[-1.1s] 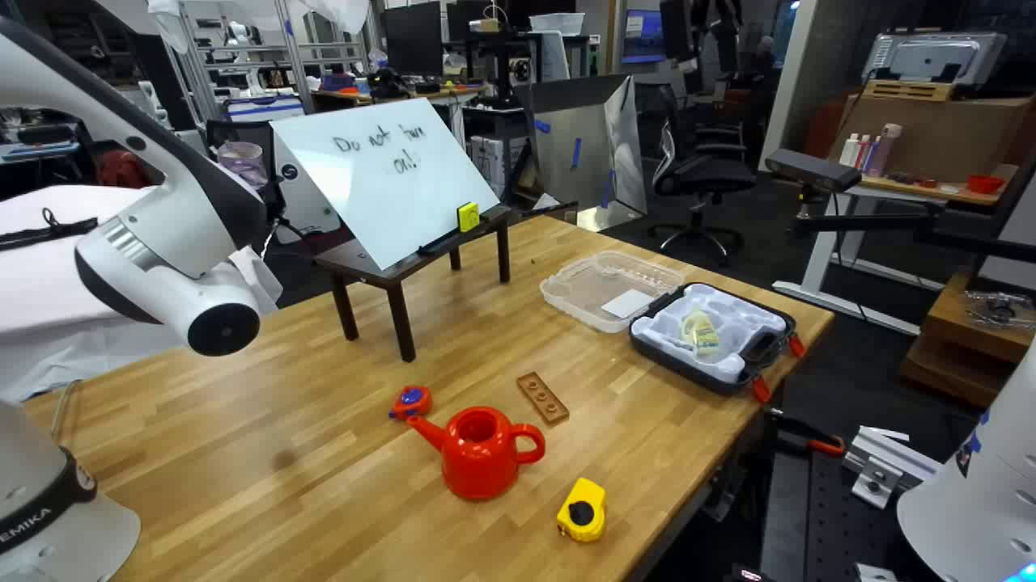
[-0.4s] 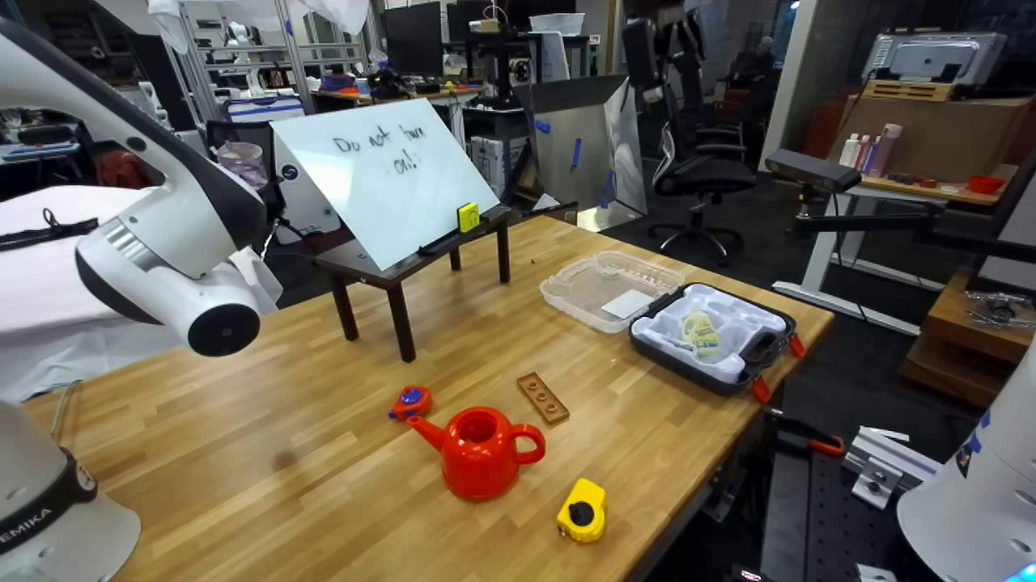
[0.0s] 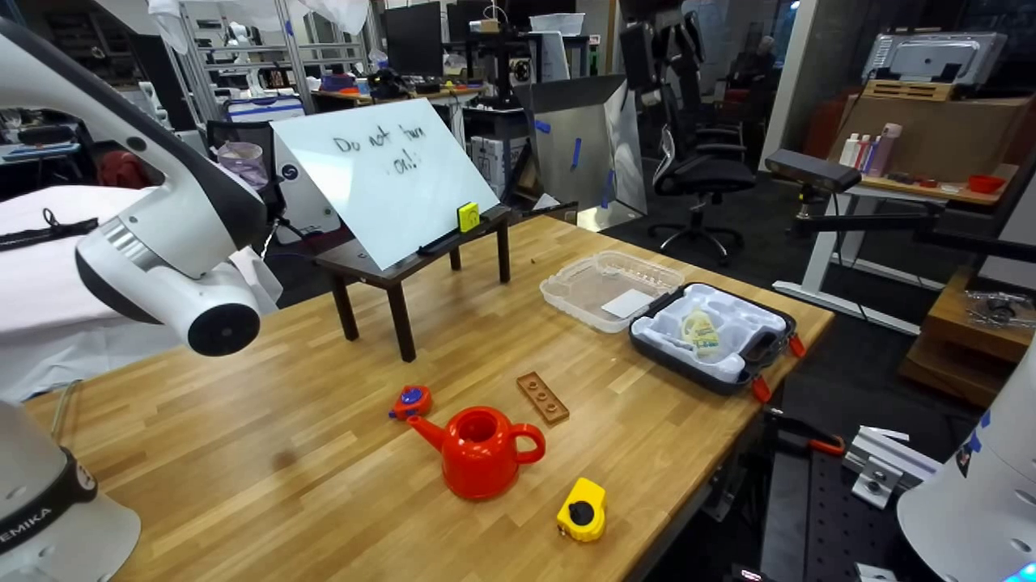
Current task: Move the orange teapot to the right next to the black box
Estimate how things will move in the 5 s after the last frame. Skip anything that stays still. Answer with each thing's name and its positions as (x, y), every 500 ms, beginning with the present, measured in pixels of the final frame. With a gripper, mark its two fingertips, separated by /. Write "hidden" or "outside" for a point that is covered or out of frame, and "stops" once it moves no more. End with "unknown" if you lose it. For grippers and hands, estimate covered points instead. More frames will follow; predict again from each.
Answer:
gripper: (690, 106)/(662, 123) (651, 107)/(623, 119) (598, 110)/(573, 122) (599, 110)/(574, 121) (566, 173)/(545, 187) (548, 249)/(537, 276) (547, 247)/(536, 273) (536, 298)/(522, 328) (533, 348)/(523, 385) (542, 389)/(537, 430) (528, 403)/(522, 444)

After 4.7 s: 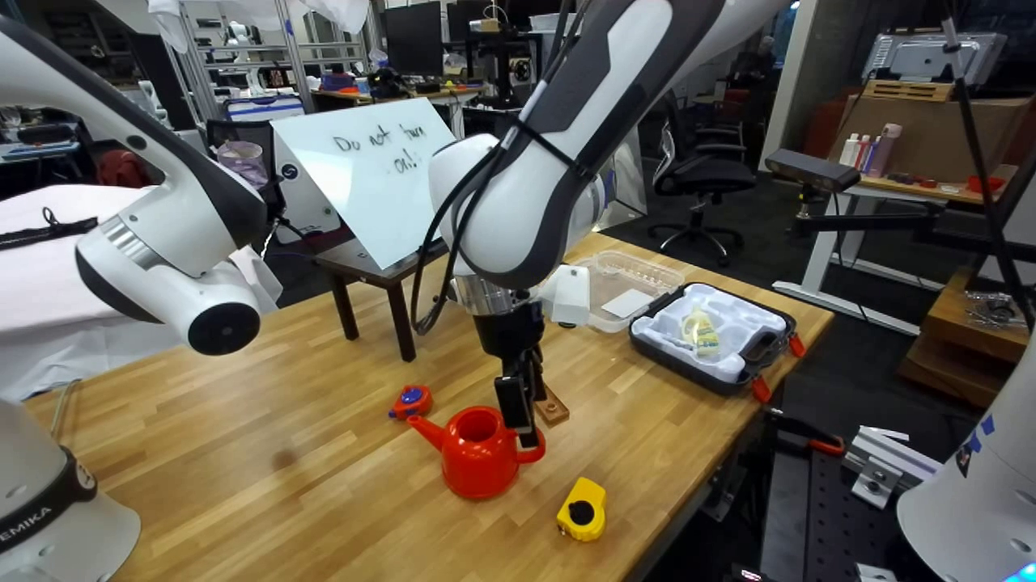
orange teapot: (479, 451) (479, 451) (479, 451) (476, 446) (465, 430) (482, 384) (524, 326) (552, 302) (571, 323) (581, 345) (581, 349)
gripper: (537, 399)/(532, 441) (525, 407)/(518, 448) (529, 416)/(523, 451) (527, 427)/(525, 441) (519, 415)/(518, 422) (525, 365)/(525, 370) (570, 308)/(568, 312) (589, 290)/(584, 293) (599, 319)/(593, 323) (604, 343)/(598, 347) (596, 336)/(572, 348)

